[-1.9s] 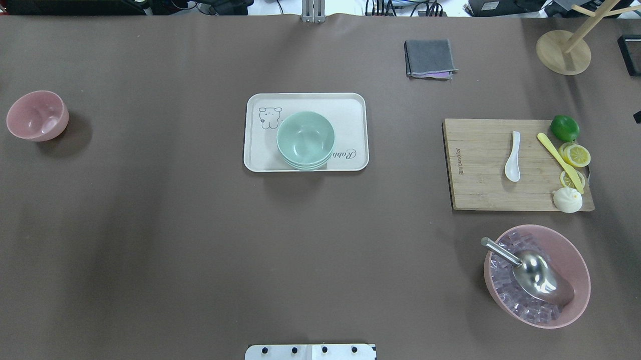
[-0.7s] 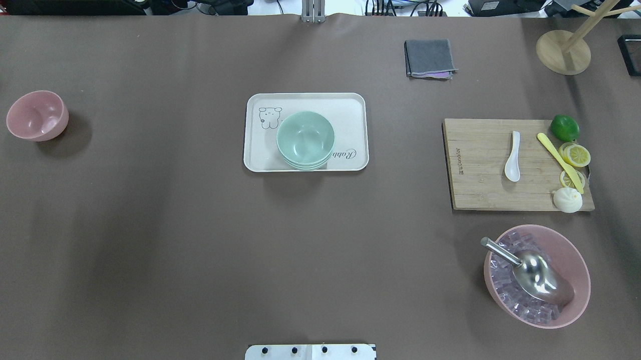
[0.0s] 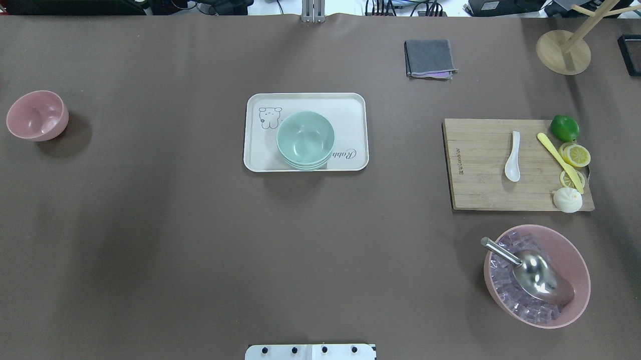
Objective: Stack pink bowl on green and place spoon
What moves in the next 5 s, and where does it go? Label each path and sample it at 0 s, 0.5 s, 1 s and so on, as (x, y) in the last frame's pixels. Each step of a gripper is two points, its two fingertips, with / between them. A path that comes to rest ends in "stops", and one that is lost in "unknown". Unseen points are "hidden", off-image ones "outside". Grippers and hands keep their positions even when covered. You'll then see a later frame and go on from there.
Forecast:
small pink bowl: (37, 116) (37, 116) (37, 116) (37, 116) (37, 116) (59, 111) (153, 83) (249, 82) (288, 94) (303, 110) (307, 114)
robot's left gripper: outside outside outside outside/(20, 124) (3, 129)/(30, 130) (31, 120)/(34, 120) (123, 85)/(124, 84) (227, 93)/(228, 93) (262, 106)/(264, 105) (275, 119)/(276, 118) (280, 125)/(281, 124)
robot's right gripper: outside outside (640, 140)/outside (607, 142)/(637, 138) (589, 141)/(620, 136) (586, 138)/(618, 133) (567, 139)/(599, 134) (524, 151)/(557, 149) (508, 147)/(540, 148) (499, 142)/(531, 146) (498, 141)/(529, 146)

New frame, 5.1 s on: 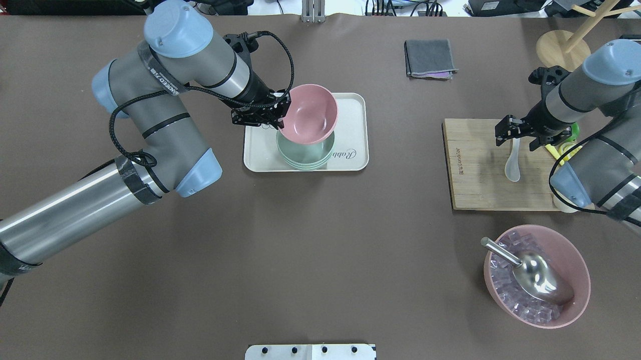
small pink bowl: (307, 114) (306, 130) stops
white ceramic spoon: (513, 159) (513, 159) (455, 146) (391, 132) (327, 118) (312, 119) (319, 138) (316, 151) stops
robot's left gripper: (280, 125)/(281, 124) (269, 126)/(290, 118) (244, 115)/(279, 99) (177, 111)/(211, 96) (119, 120)/(153, 113) (114, 121)/(147, 115) (110, 118)/(144, 111) (77, 114)/(111, 109) outside/(11, 123) outside outside
robot's right gripper: (498, 142)/(529, 147) (503, 149)/(522, 152) (503, 145)/(505, 146) (435, 113)/(437, 114) (335, 105)/(338, 106) (322, 105)/(324, 107) (320, 97)/(339, 109) (414, 85)/(449, 102) (568, 106)/(606, 103) (621, 119)/outside (621, 119)/outside

